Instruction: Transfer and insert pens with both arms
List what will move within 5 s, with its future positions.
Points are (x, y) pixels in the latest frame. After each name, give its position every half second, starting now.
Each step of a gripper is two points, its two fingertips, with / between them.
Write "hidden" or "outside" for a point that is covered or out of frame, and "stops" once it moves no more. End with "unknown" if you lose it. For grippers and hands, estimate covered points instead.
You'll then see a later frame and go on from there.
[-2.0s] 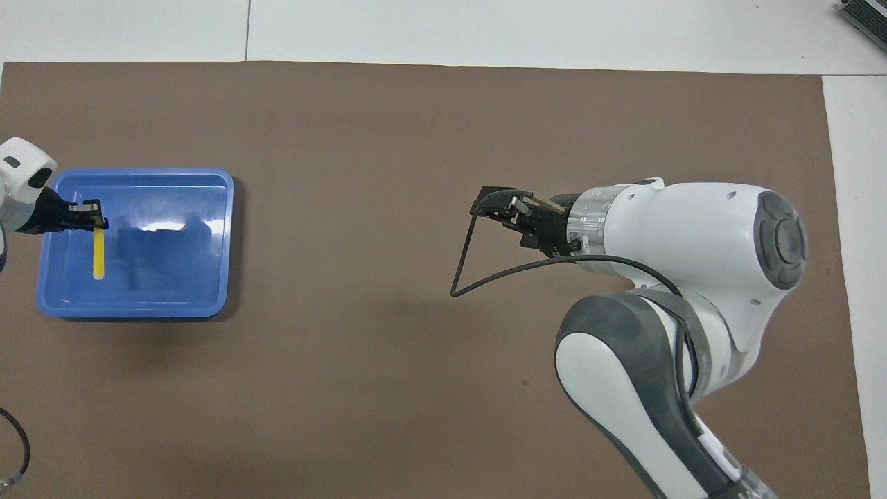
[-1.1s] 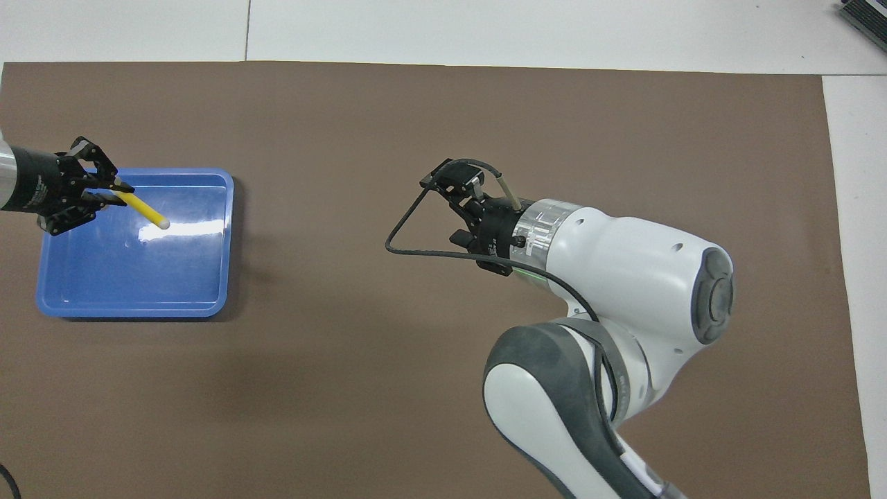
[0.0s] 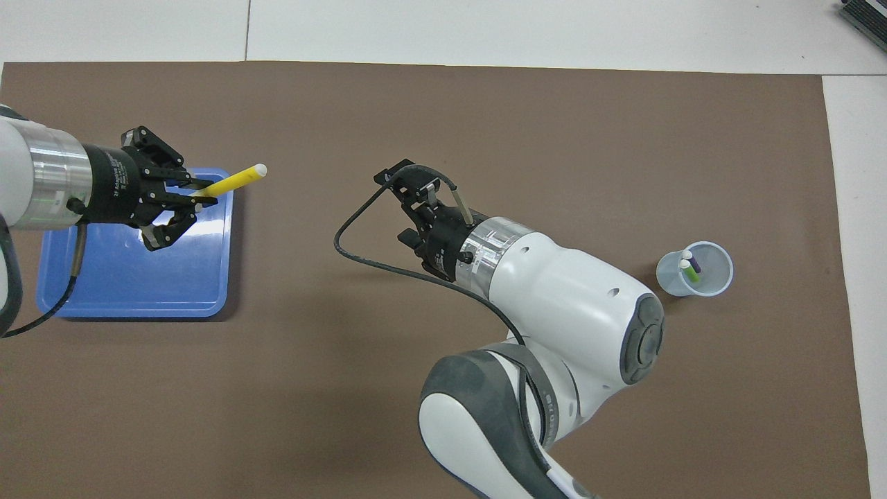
yellow pen: (227, 183) (259, 204) (284, 226) (284, 227) (284, 231) (285, 234) (287, 236) (286, 236) (296, 238) (381, 248) (511, 255)
robot's left gripper: (206, 186)/(209, 199) (250, 220)/(254, 232) (263, 231)/(267, 244) (264, 233)/(269, 246) (262, 236)/(267, 249) (263, 239)/(268, 251) (263, 240)/(268, 253) (259, 237)/(266, 257) (250, 217)/(274, 284) (248, 224)/(234, 295) (168, 243)/(120, 295)
robot's right gripper: (401, 232)/(380, 177) (368, 220)/(344, 168) (333, 247)/(302, 198) (330, 244)/(301, 199) (321, 234)/(299, 201) (317, 227)/(301, 206) (323, 218)/(315, 207) (322, 218)/(314, 208) (328, 215)/(320, 206) (396, 217)/(386, 213) (519, 220)/(508, 222)

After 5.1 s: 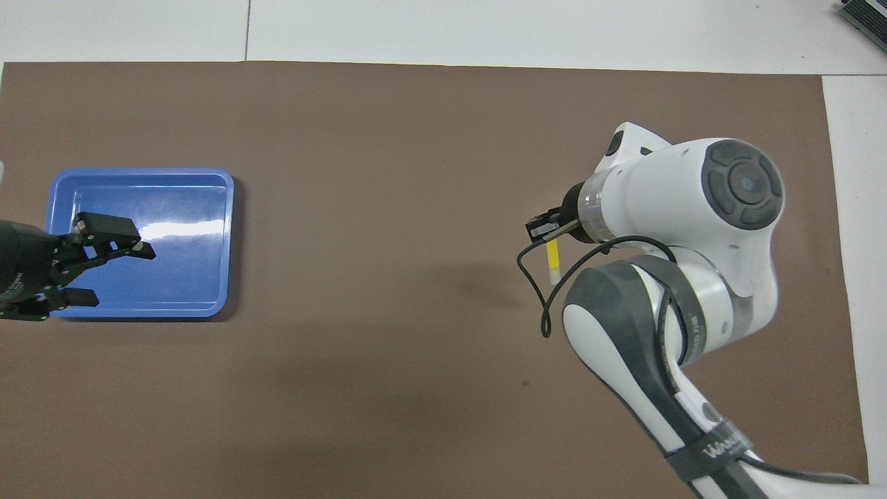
yellow pen: (553, 256) (665, 250) (695, 258) (700, 268) (709, 269) (709, 266) hidden hidden (710, 265) stops
robot's left gripper: (146, 251)/(93, 295) (85, 278)/(15, 294) (60, 279)/outside (48, 270)/outside (46, 260)/outside (81, 250)/(0, 252) (90, 230)/(10, 232) stops
robot's right gripper: (550, 218)/(539, 223) (672, 207)/(664, 216) (679, 227)/(671, 236) (689, 238)/(681, 246) (695, 236)/(677, 254) (719, 211)/(676, 251) (726, 235)/(673, 270) (704, 271)/(646, 303) (716, 274)/(657, 302) (751, 254)/(686, 273) (742, 254)/(676, 270)

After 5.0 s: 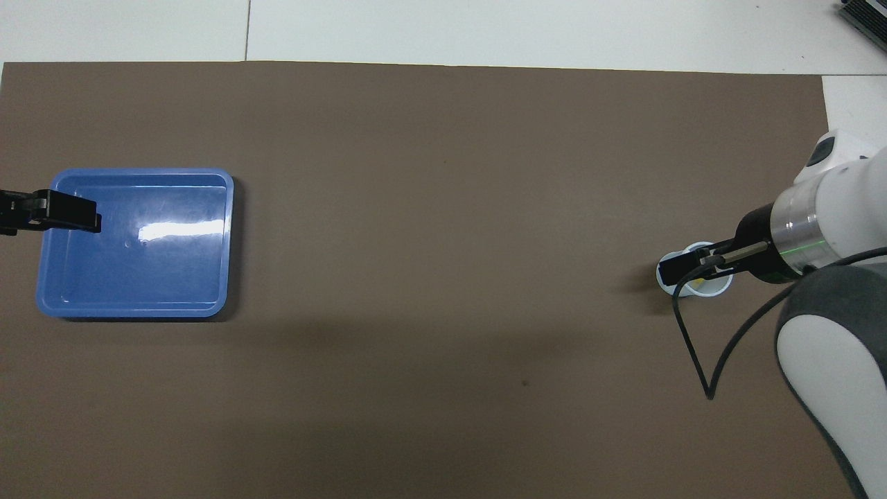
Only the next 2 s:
robot's right gripper: (742, 254)/(676, 270) (746, 245)/(677, 259) (758, 241)/(689, 253) stops

